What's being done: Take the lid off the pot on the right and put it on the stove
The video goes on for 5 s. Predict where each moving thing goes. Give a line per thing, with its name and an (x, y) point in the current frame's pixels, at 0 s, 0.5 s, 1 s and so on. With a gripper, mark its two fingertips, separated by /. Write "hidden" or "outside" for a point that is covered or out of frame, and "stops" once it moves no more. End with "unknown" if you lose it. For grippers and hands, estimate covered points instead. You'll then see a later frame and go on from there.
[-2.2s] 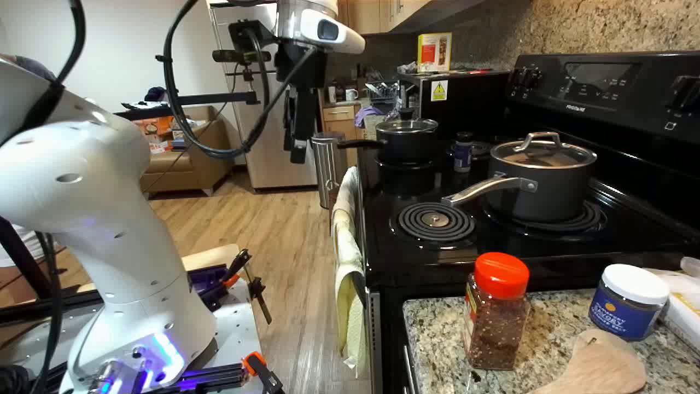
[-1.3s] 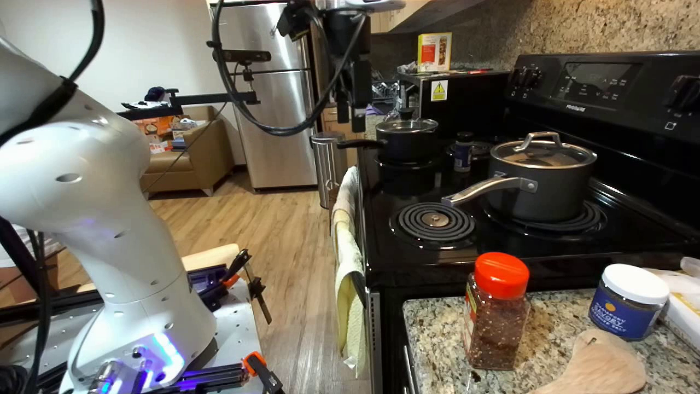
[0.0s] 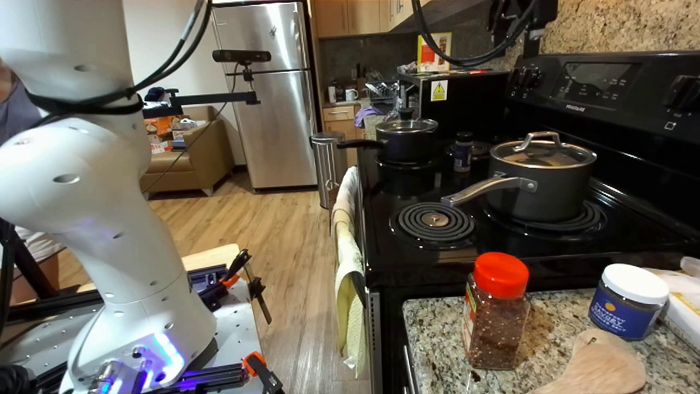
gripper: (530, 58)/(501, 58) (538, 61)/(508, 62) (547, 65)/(516, 64) (536, 142)/(510, 128) (533, 162)/(512, 142) (534, 150)/(511, 132) (539, 130)/(512, 120) (532, 134)/(511, 124) (525, 133)/(505, 123) (528, 132)/(508, 122) (539, 140)/(519, 129)

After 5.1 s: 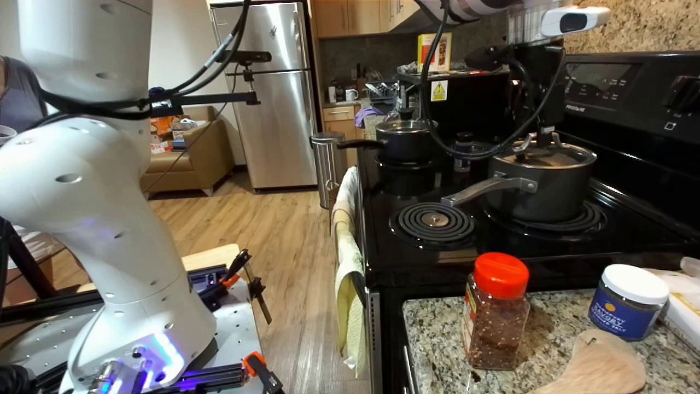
glass lid with metal handle: (542, 152) (542, 152) (544, 149) (546, 142) (541, 141) (500, 140) (453, 154) (427, 181) (427, 201) (436, 213) (442, 220)
gripper: (542, 146)/(522, 134) (545, 154)/(523, 143) (540, 149)/(529, 143) (540, 140)/(536, 138) (536, 140)/(532, 138) (495, 135)/(491, 133) (451, 148)/(447, 146) (421, 180)/(417, 177) (423, 198)/(419, 195) (430, 212)/(427, 209) (435, 216)/(425, 206)

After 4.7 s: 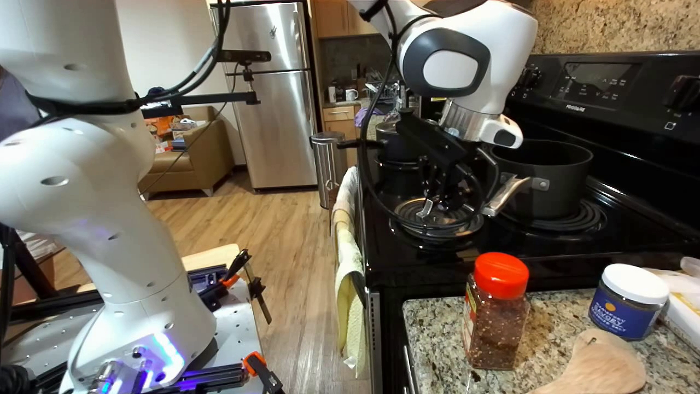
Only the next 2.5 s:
gripper: (431, 213)/(427, 209) (437, 219)/(421, 202) (435, 204)/(408, 182) (431, 202)/(405, 181) (450, 212)/(422, 189) (460, 192)/(431, 176)

